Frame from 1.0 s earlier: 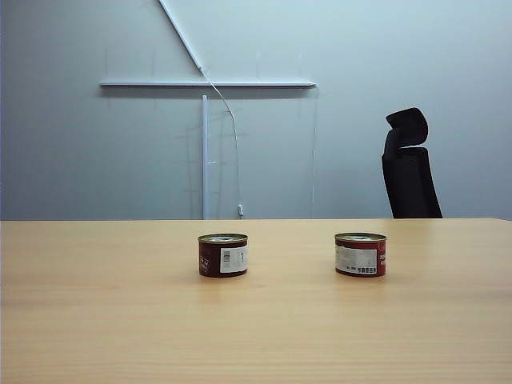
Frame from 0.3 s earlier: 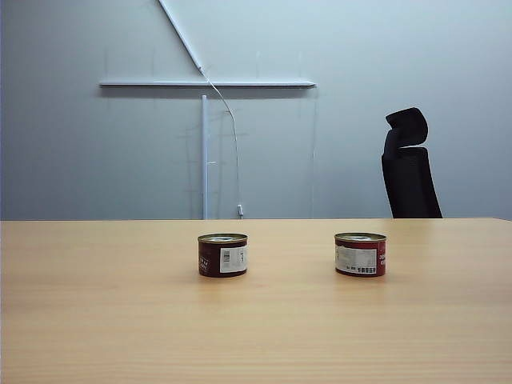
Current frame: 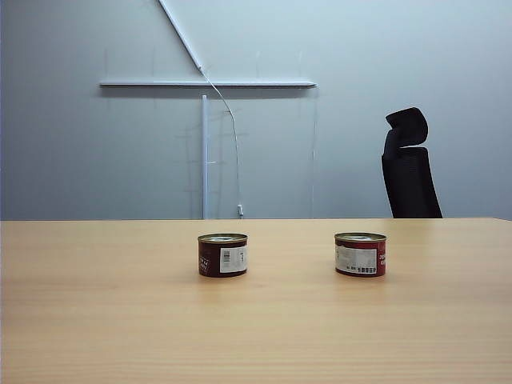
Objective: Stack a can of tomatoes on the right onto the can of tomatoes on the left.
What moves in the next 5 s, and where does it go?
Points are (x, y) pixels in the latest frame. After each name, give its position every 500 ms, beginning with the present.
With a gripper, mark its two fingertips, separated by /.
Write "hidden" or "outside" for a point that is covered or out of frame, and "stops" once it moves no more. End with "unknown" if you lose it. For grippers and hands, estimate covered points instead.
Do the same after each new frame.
red tomato can with white label: (360, 254) (360, 254) (360, 254) (360, 254) (361, 254) (359, 252) (320, 232) (254, 209) (221, 203) (225, 221) (224, 221)
robot's left gripper: outside (35, 141)/(35, 141) (40, 181)/(40, 181) (40, 219)/(40, 219) (40, 219)/(40, 219) (40, 219)/(40, 219) (39, 218)/(39, 218) (38, 218)/(38, 218) (18, 217)/(18, 217) (19, 204)/(19, 204) (18, 204)/(18, 204)
robot's right gripper: outside outside (506, 87)/outside (381, 180)/(431, 181) (343, 252)/(391, 245) (345, 265)/(372, 261) (291, 236)/(318, 238) (216, 200)/(246, 201) (201, 212)/(232, 212) (205, 230)/(236, 227) (204, 231)/(235, 227)

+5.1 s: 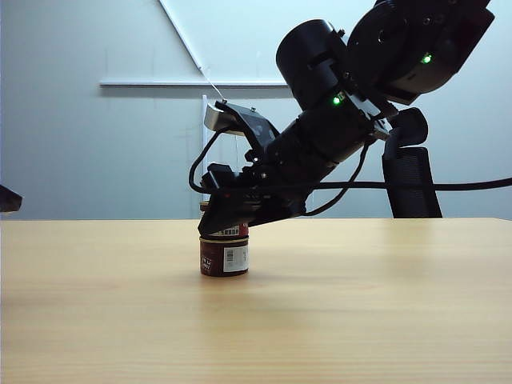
robot's left gripper: (19, 204)/(19, 204) (18, 204)/(18, 204) outside outside stops
robot's right gripper: (204, 231)/(235, 227) (190, 224)/(242, 219) outside/(247, 5) outside outside outside outside outside outside outside outside

